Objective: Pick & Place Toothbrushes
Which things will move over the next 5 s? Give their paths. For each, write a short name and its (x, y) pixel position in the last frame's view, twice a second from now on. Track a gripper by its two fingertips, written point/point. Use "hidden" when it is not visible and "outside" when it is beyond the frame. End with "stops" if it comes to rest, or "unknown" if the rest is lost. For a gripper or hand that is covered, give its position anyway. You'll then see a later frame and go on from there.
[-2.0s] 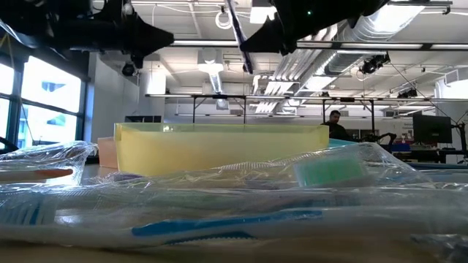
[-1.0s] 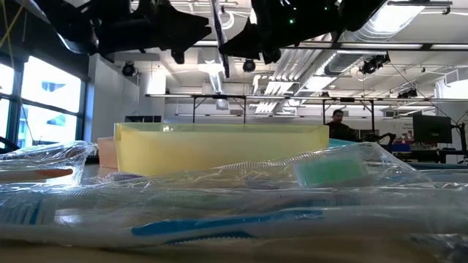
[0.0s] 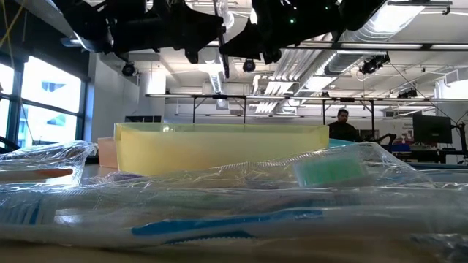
wrapped purple toothbrush: (221, 35) (221, 35) (221, 34) (221, 37) (210, 52) (181, 78) (163, 98) (157, 120) (155, 134) hidden hidden
robot's left gripper: (224, 29)/(222, 21) (223, 27)/(223, 24) (223, 29)/(223, 28) (223, 30)/(223, 29) (212, 49)/(212, 48) (183, 76)/(183, 75) (163, 103)/(163, 103) (160, 123)/(159, 124) (158, 139)/(158, 140) stops
robot's right gripper: (222, 50)/(222, 51) (221, 50)/(222, 50) (221, 49)/(222, 52) (232, 34)/(237, 42) (256, 53)/(260, 60) (274, 79)/(277, 84) (274, 80)/(276, 83) (271, 76)/(273, 79) stops

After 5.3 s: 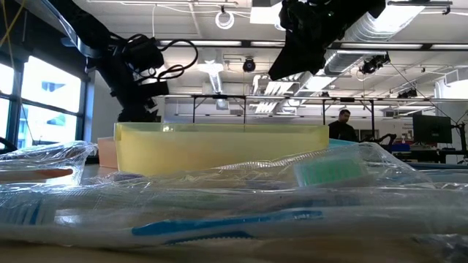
robot's left gripper: (161, 138)/(161, 138) (165, 136)/(165, 136) (180, 118)/(180, 118) (175, 80)/(175, 80) (159, 59)/(159, 59) (157, 66)/(157, 66) (157, 66)/(157, 66) (157, 66)/(157, 66) (157, 69)/(157, 69) (157, 70)/(157, 70) (155, 75)/(155, 75)
robot's right gripper: (270, 75)/(272, 78) (268, 72)/(269, 74) (276, 64)/(276, 65) (299, 43)/(299, 43) (320, 34)/(320, 34) (320, 32)/(320, 32) (330, 49)/(330, 49) (374, 88)/(374, 89) (454, 117)/(454, 117) outside outside

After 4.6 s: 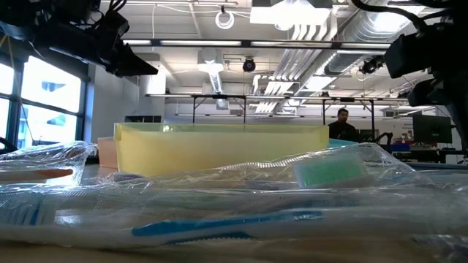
wrapped green toothbrush: hidden hidden (448, 178) (449, 176) (451, 165) (431, 134) (373, 108) (325, 95) (307, 103) (309, 131) hidden
robot's right gripper: outside outside outside outside outside (438, 127)/(438, 127) (384, 103)/(384, 103) (341, 93)/(341, 93) (319, 103)/(319, 103) (319, 134)/(319, 134) (319, 151)/(318, 151)

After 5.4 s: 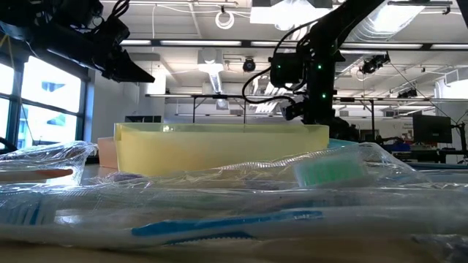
robot's right gripper: (319, 151)/(318, 150) (320, 143)/(317, 139) (311, 121)/(310, 117) (307, 86)/(309, 86) (313, 64)/(316, 69) (322, 46)/(325, 54) (303, 10)/(305, 19) (296, 2)/(296, 3) (321, 42)/(321, 42) (352, 93)/(353, 93) (385, 120)/(391, 127)

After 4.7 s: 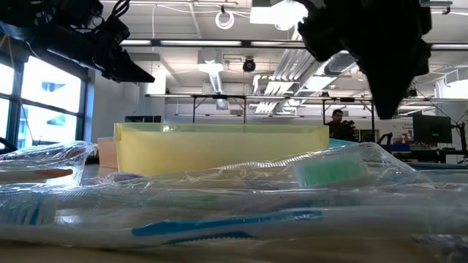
wrapped green toothbrush: hidden hidden hidden hidden hidden hidden hidden hidden (397, 96) (351, 103) (320, 111)
robot's right gripper: (389, 119)/(390, 120) (374, 126)/(383, 133) (372, 144)/(382, 150) (375, 165)/(383, 169) (399, 203)/(405, 201) (410, 204)/(411, 204) (392, 163)/(393, 163) (356, 94)/(357, 94) (332, 86)/(332, 86) (299, 90)/(299, 90) (272, 82)/(272, 82)

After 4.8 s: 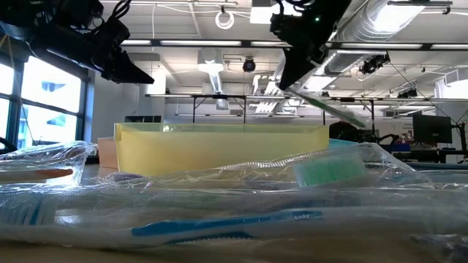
wrapped green toothbrush: (323, 107) (315, 116) (306, 126) (301, 137) hidden hidden hidden hidden hidden hidden hidden
robot's right gripper: (283, 88)/(283, 88) (269, 81)/(270, 81) (268, 89)/(268, 89) (268, 126)/(268, 126) (272, 141)/(272, 139) (275, 134)/(275, 129) (269, 101)/(271, 99) (265, 72)/(269, 75) (270, 63)/(274, 69) (258, 42)/(262, 50) (273, 6)/(276, 19)

